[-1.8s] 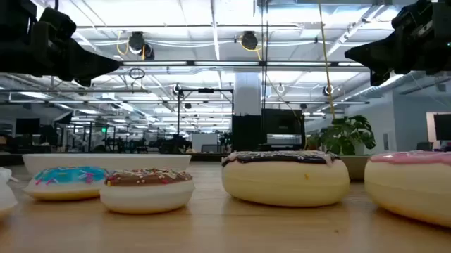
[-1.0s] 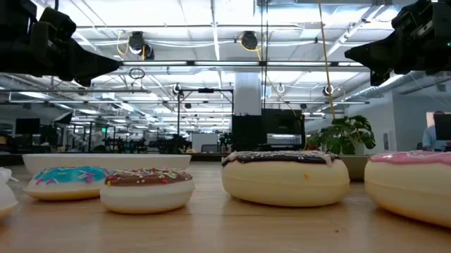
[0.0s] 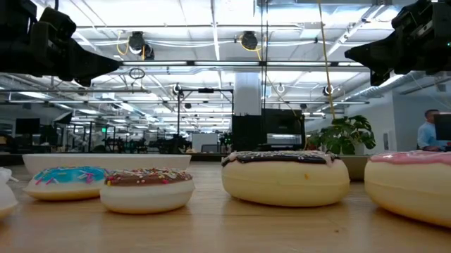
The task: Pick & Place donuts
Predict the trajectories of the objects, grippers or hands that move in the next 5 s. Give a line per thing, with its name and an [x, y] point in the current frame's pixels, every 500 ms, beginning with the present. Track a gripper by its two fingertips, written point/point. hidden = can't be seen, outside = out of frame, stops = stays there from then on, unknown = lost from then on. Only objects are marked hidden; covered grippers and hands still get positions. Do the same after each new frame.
robot's left gripper: [121, 66]/[120, 64] [121, 66]/[120, 64] [121, 66]/[120, 64] [121, 66]/[120, 64] [121, 66]/[120, 64] [121, 66]/[120, 64] [121, 66]/[120, 64] [122, 54]/[121, 52] [122, 60]/[121, 58] [123, 68]/[123, 67] [124, 65]/[123, 64]

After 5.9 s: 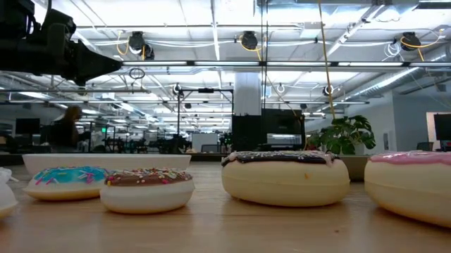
blue frosted donut: hidden hidden hidden hidden hidden hidden hidden hidden hidden [419, 53] [401, 62]
robot's right gripper: outside [396, 0]/[396, 0] [435, 30]/[435, 30] outside outside outside outside outside outside outside [392, 68]/[392, 68]

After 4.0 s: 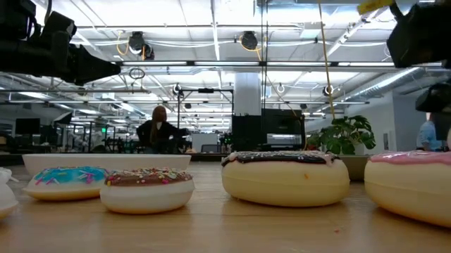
blue frosted donut: hidden [419, 53] [401, 62] [350, 76] [325, 98] [327, 126] [329, 154] [319, 153] [315, 153] [319, 161] [319, 161]
robot's right gripper: outside outside [392, 68]/[392, 68] [355, 93]/[355, 93] [312, 115]/[311, 115] [325, 156]/[325, 156] [328, 171]/[326, 171] [323, 157]/[319, 157] [315, 144]/[311, 144] [295, 62]/[292, 65] [335, 38]/[334, 39]

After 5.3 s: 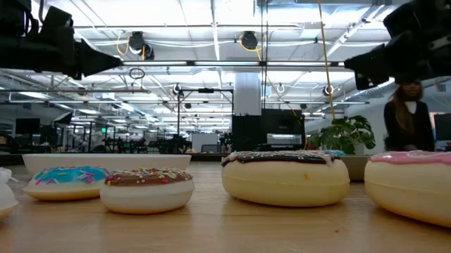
robot's right gripper: [352, 63]/[352, 63] [359, 62]/[359, 62] [328, 38]/[328, 38] [288, 3]/[288, 3] [289, 37]/[288, 37] [291, 42]/[280, 57] [349, 95]/[320, 106] [411, 149]/[361, 156] [446, 167]/[378, 166] outside/[396, 211] outside/[396, 211]

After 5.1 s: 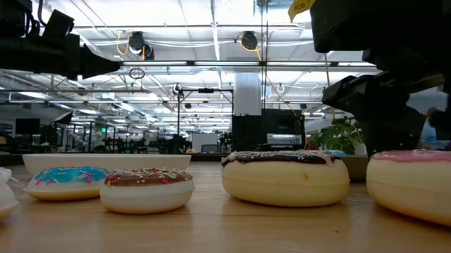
pink frosted donut: [431, 186] [431, 184] [434, 155] [438, 53] [432, 16] [412, 17] [400, 34] [379, 86] [366, 133] [377, 161] [375, 160]
robot's right gripper: outside/[396, 212] outside/[409, 216] outside [438, 66]/[435, 67] [442, 26]/[440, 28] [418, 28]/[417, 29] [395, 54]/[395, 55] [374, 119]/[374, 119] [364, 152]/[364, 152] [376, 182]/[375, 182] [371, 179]/[368, 180]

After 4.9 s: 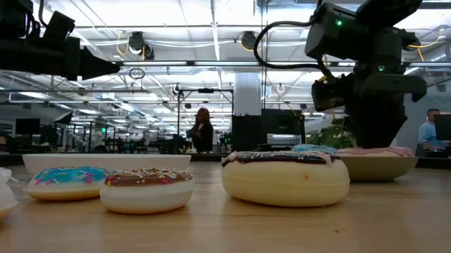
robot's right gripper: [370, 179]/[368, 180] [360, 164]/[356, 167] [371, 160]/[365, 166] [364, 149]/[356, 159] [346, 106]/[337, 121] [334, 49]/[333, 50] [345, 14]/[345, 14] [374, 19]/[374, 19] [377, 48]/[377, 48] [376, 44]/[376, 44] [376, 52]/[376, 53]

